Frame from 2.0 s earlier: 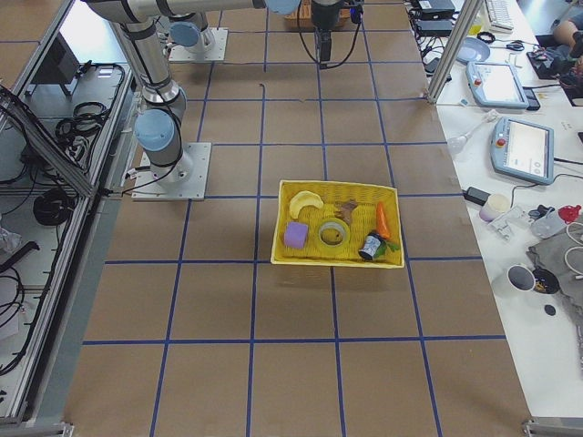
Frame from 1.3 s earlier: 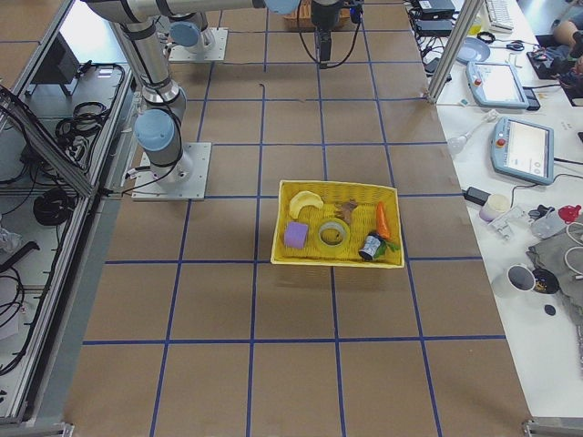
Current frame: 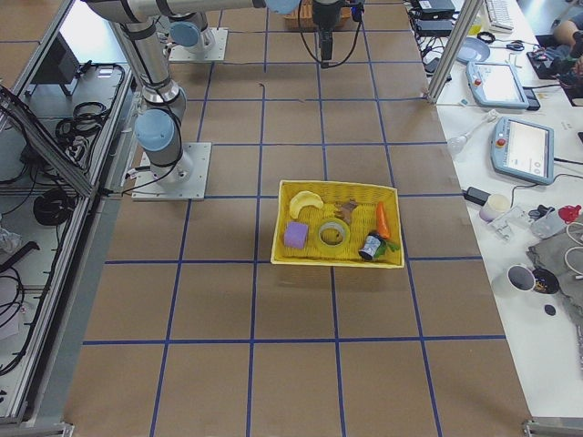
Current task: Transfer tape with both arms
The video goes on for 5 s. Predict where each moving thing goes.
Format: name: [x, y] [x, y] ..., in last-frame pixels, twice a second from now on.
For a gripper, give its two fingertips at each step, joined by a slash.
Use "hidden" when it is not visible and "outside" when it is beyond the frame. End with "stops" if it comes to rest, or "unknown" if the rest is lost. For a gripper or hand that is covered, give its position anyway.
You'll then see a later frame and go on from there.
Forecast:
robot's right gripper: [323, 48]/[325, 67] [323, 49]/[325, 67] [322, 50]/[324, 69] [322, 50]/[324, 68] [321, 50]/[323, 69] [324, 60]/[326, 79] [325, 111]/[323, 134] [332, 175]/[329, 201] [331, 202]/[339, 226] [326, 212]/[334, 233] [327, 222]/[329, 227]

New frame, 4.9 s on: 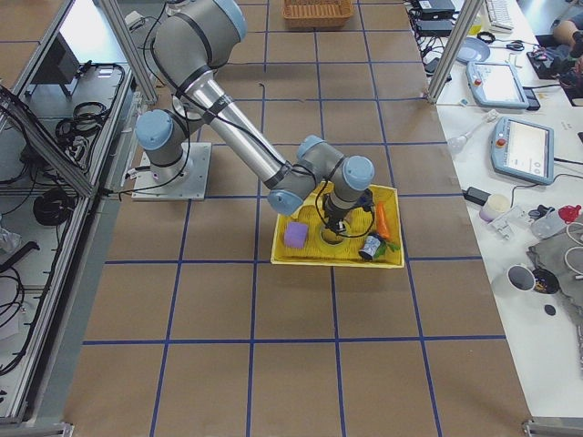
yellow tape roll: [332, 235] [346, 202] [354, 169] [349, 135] [344, 100] [323, 95] [299, 97] [282, 98] stops
robot's left gripper: outside outside outside outside outside outside outside outside outside outside [311, 18]/[313, 30]
robot's right gripper: [327, 222]/[329, 228] [337, 206]/[340, 211] [350, 149]/[351, 154] [350, 108]/[350, 112] [349, 86]/[348, 90] [315, 78]/[314, 81] [287, 83]/[286, 86] [283, 90]/[282, 94] [297, 71]/[294, 84] [312, 52]/[310, 68] [326, 46]/[325, 62]

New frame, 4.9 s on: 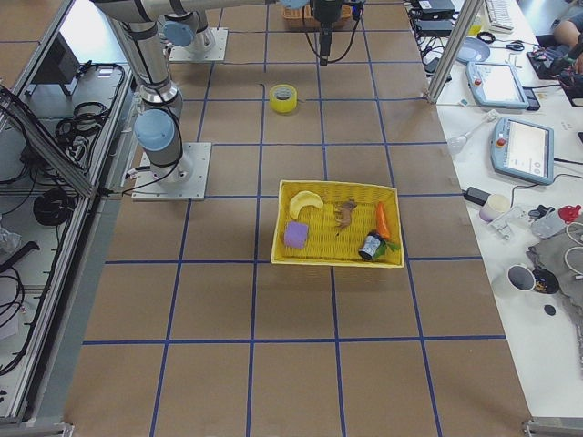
yellow tape roll: [283, 98] [283, 98] [283, 98] [283, 98] [283, 98] [289, 85] [300, 61] [311, 37] hidden hidden hidden
robot's left gripper: [313, 6]/[314, 18] [294, 50]/[294, 63] [286, 67]/[284, 80] [285, 73]/[285, 86] [286, 79]/[287, 91] [287, 87]/[287, 92] [296, 73]/[296, 76] [313, 31]/[313, 33] outside outside [326, 1]/[326, 3]

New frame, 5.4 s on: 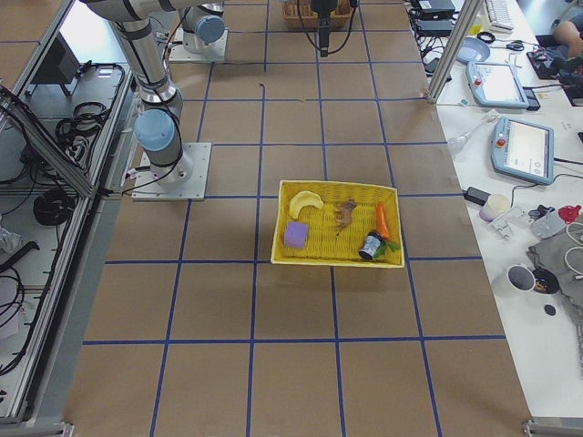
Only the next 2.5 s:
robot's left gripper: outside/[328, 1] outside outside outside outside outside

